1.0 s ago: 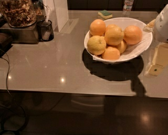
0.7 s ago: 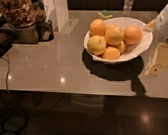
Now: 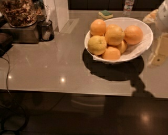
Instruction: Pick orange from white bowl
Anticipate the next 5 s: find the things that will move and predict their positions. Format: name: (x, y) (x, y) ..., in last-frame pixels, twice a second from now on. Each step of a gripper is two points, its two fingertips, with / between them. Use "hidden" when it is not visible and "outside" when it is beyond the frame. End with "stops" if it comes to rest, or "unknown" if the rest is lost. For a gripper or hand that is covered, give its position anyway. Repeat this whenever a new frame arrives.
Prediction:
robot gripper: (151, 66)/(144, 20) (147, 47)/(142, 11) (144, 46)/(140, 15) (142, 44)/(140, 16) (140, 43)/(139, 18) (138, 42)/(137, 19) (133, 43)/(132, 21) (128, 43)/(127, 23) (125, 44)/(123, 25) (130, 44)/(128, 25) (133, 45)/(130, 24)

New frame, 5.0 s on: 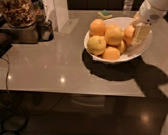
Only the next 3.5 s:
orange: (133, 35) (133, 35) (133, 35) (132, 35) (132, 35) (135, 34) (141, 29) (148, 25)
robot gripper: (133, 45)/(130, 24) (133, 47)/(131, 26) (130, 49)/(130, 27) (129, 44)/(130, 27) (129, 44)/(130, 27) (131, 43)/(132, 26) (138, 40)/(138, 20) (145, 36)/(144, 15)

